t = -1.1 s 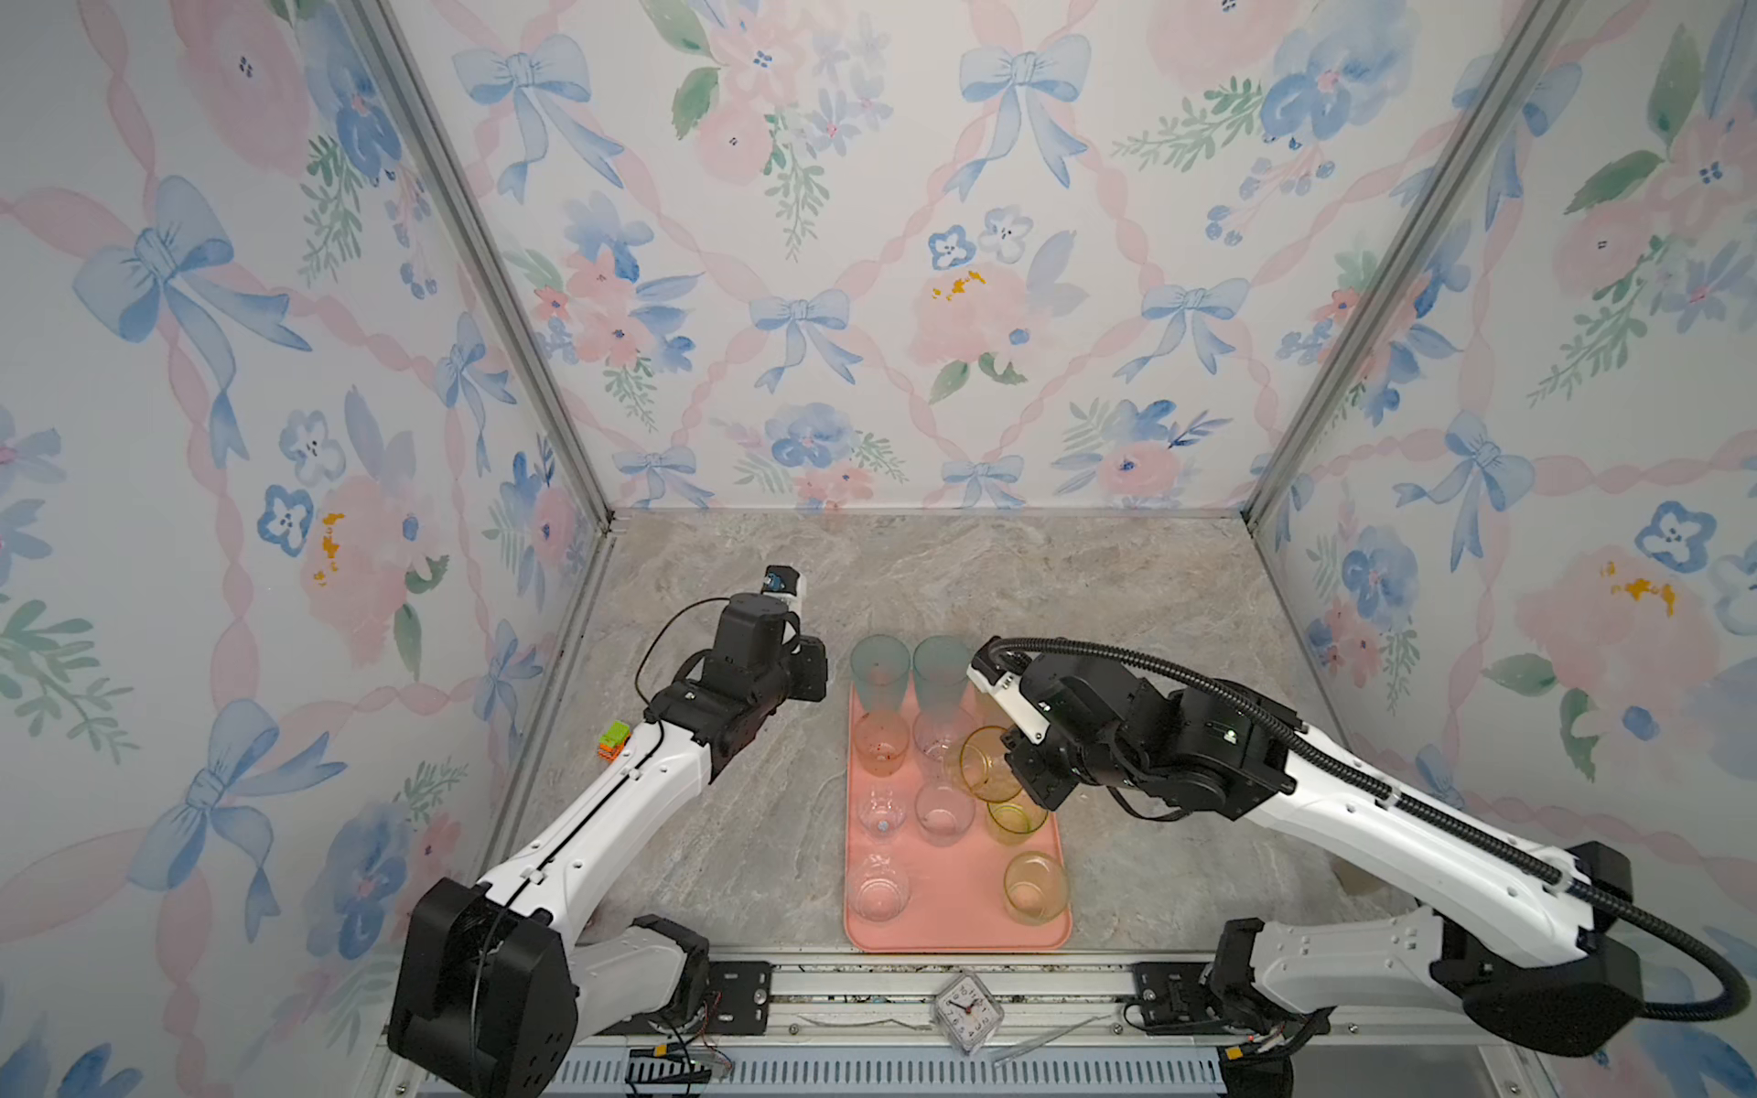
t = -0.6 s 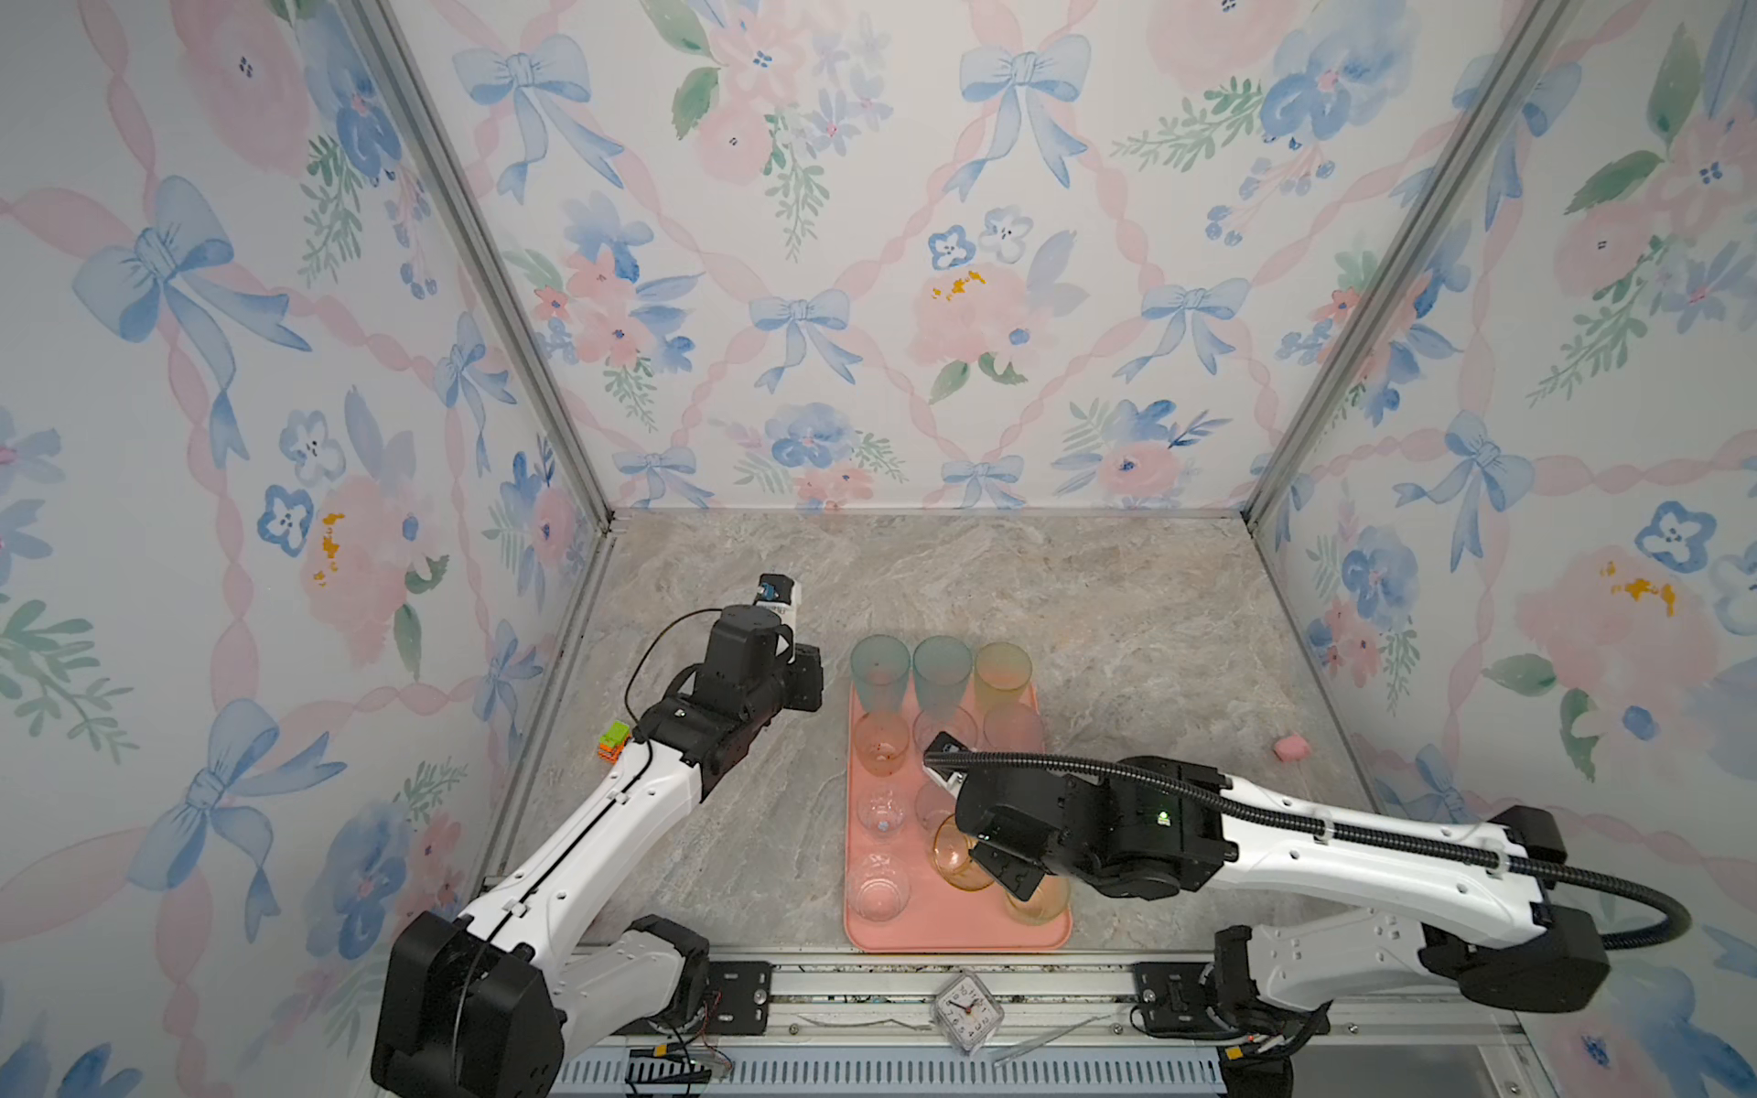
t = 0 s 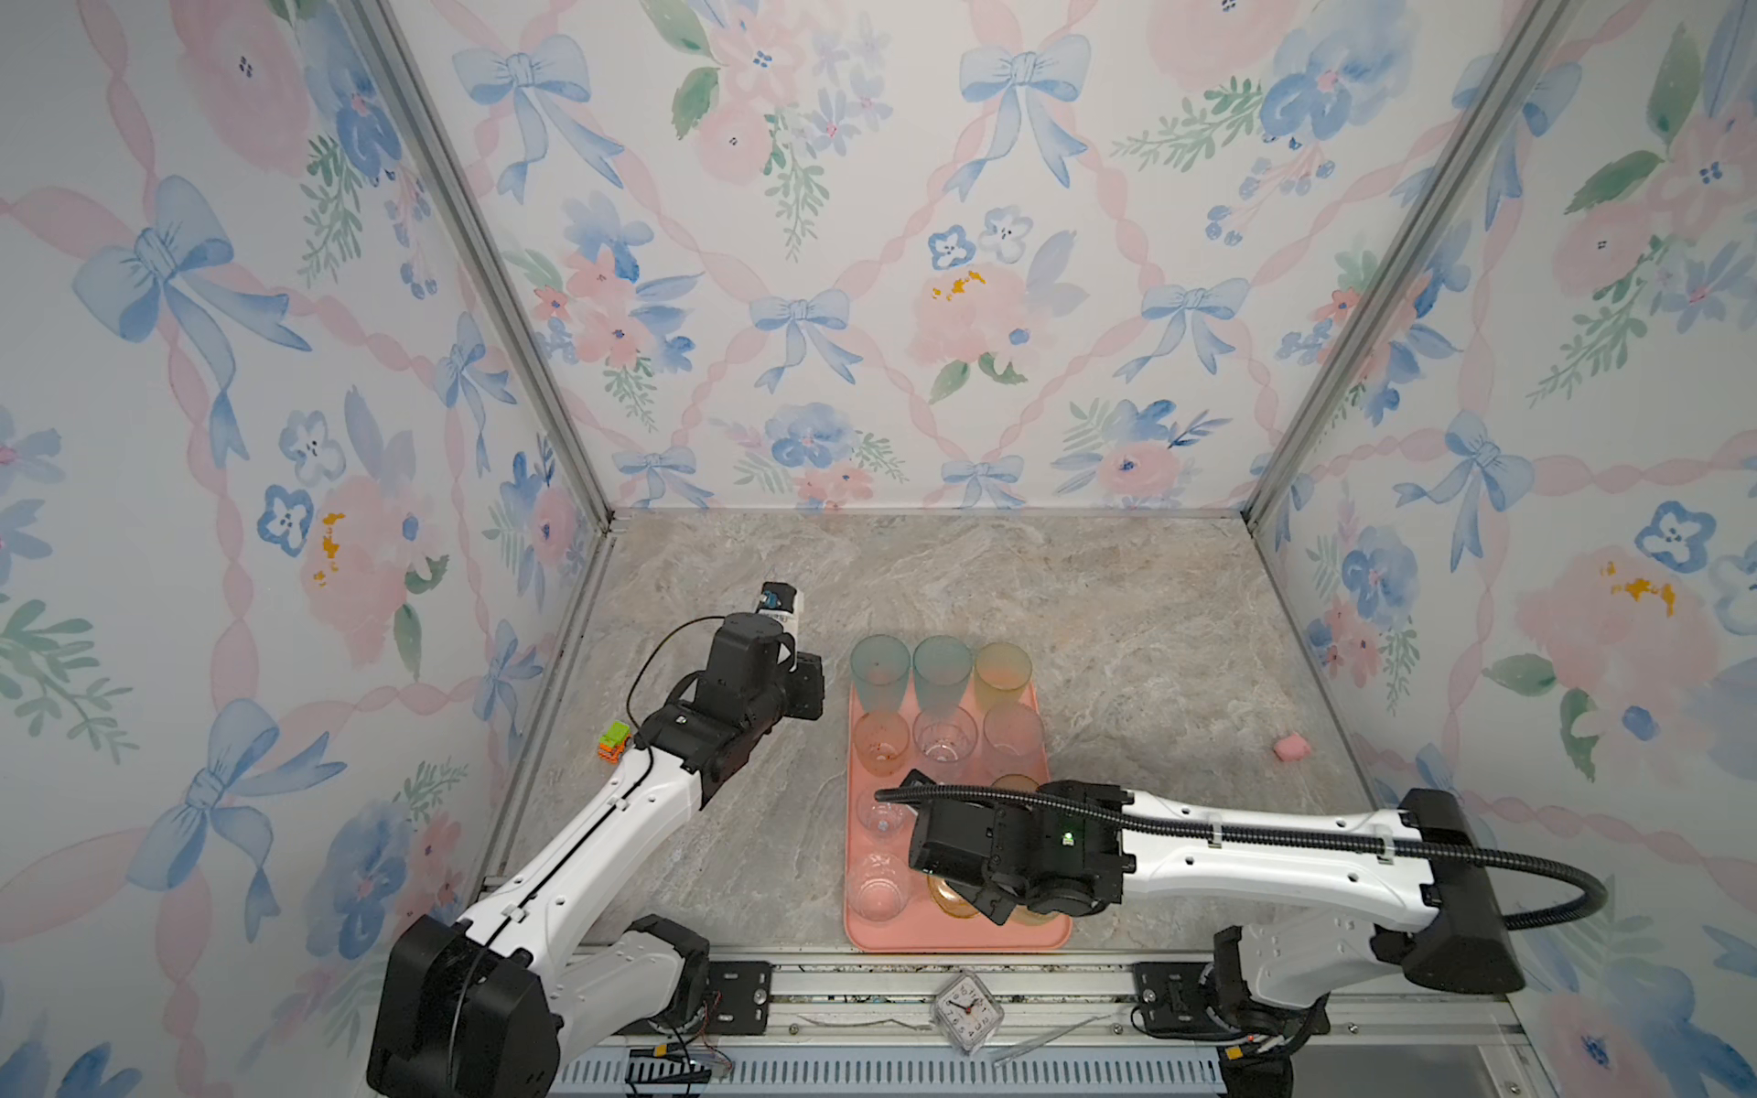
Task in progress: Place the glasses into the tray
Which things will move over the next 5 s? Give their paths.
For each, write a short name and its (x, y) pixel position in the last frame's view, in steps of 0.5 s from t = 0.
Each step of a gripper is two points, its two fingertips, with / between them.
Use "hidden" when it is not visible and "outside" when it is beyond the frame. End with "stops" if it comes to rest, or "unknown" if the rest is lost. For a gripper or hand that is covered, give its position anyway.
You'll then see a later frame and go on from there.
robot's left gripper: (806, 661)/(820, 662) (806, 663)/(820, 664) (806, 663)/(820, 664) (806, 664)/(821, 665) (806, 664)/(821, 665) (804, 663)/(820, 665) (785, 660)/(805, 661) (745, 662)/(776, 662) (676, 677)/(746, 668) (662, 693)/(733, 682) (673, 683)/(745, 677)
robot's right gripper: (976, 852)/(976, 851) (965, 872)/(966, 871) (965, 872)/(965, 871) (969, 875)/(973, 869) (970, 879)/(978, 867) (974, 852)/(987, 833) (1056, 755)/(1085, 737) (1154, 701)/(1199, 696) (1158, 709)/(1204, 706) stops

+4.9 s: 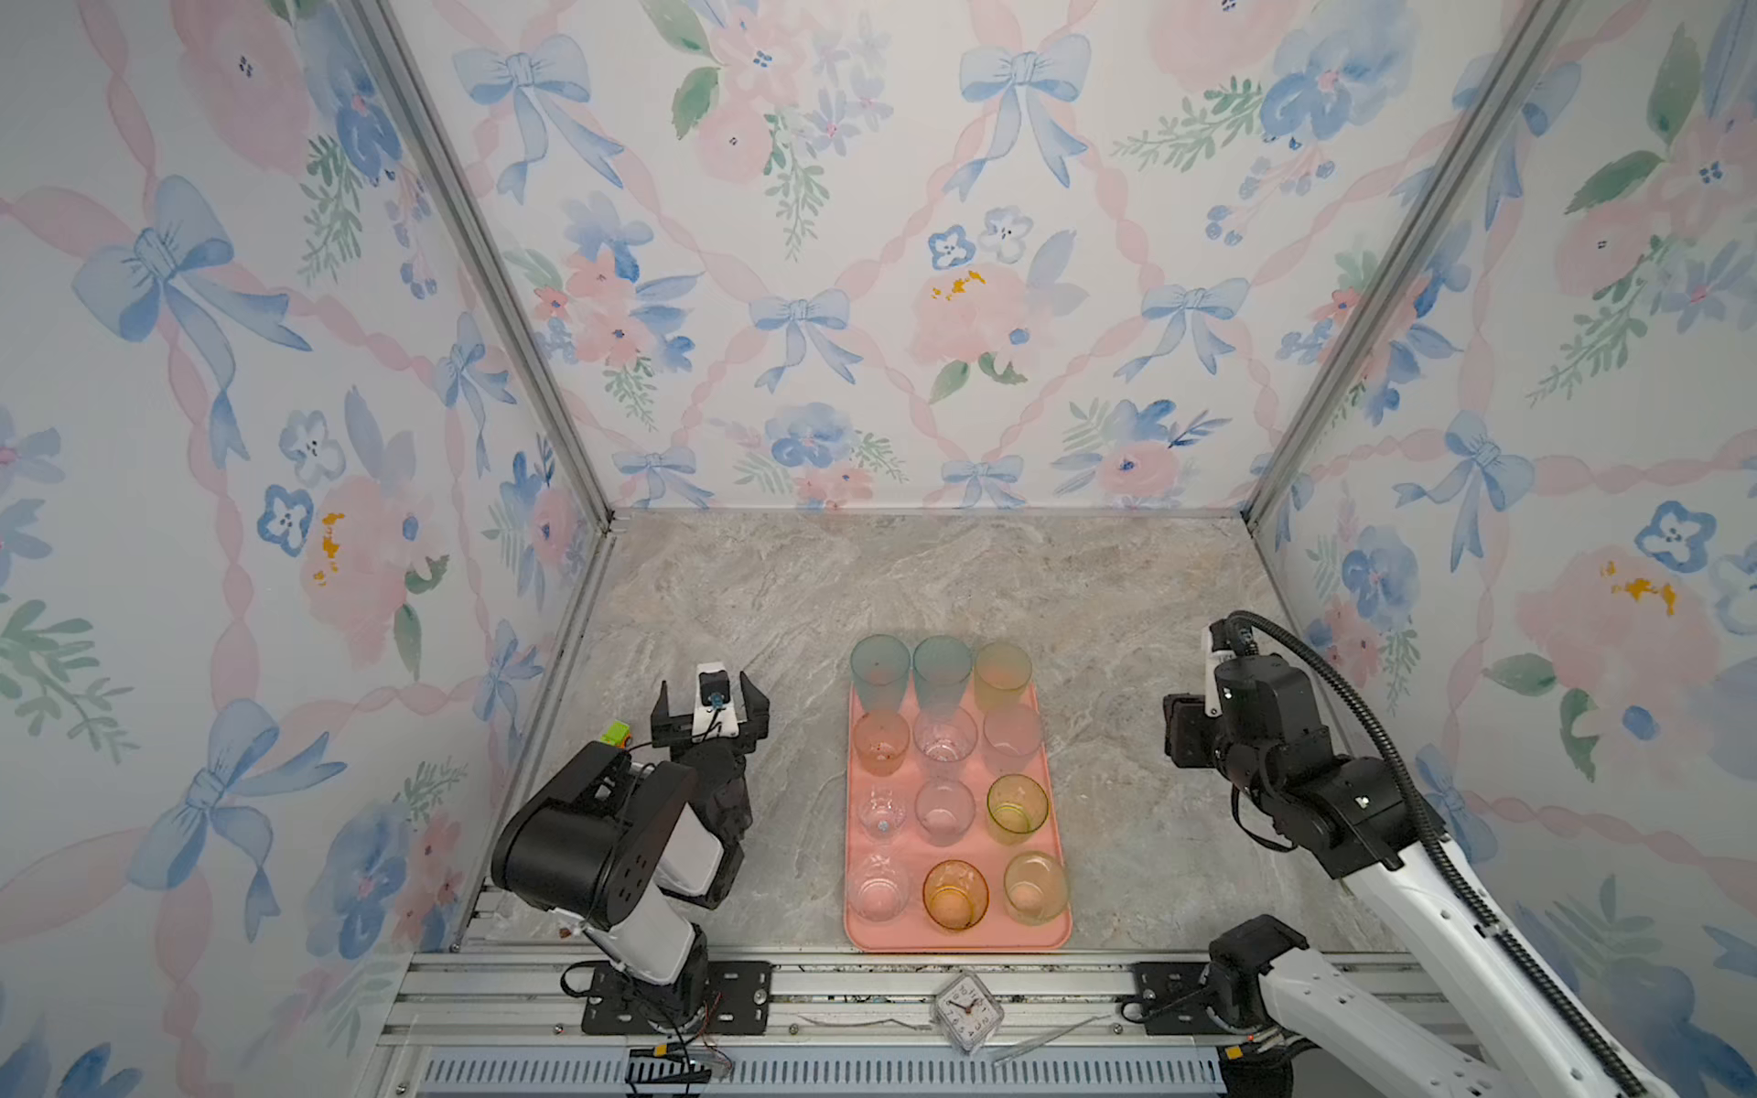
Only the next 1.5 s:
robot's right gripper: (1167, 702)/(1214, 703) (1176, 700)/(1225, 706) (1182, 684)/(1226, 694) (1149, 648)/(1215, 658)

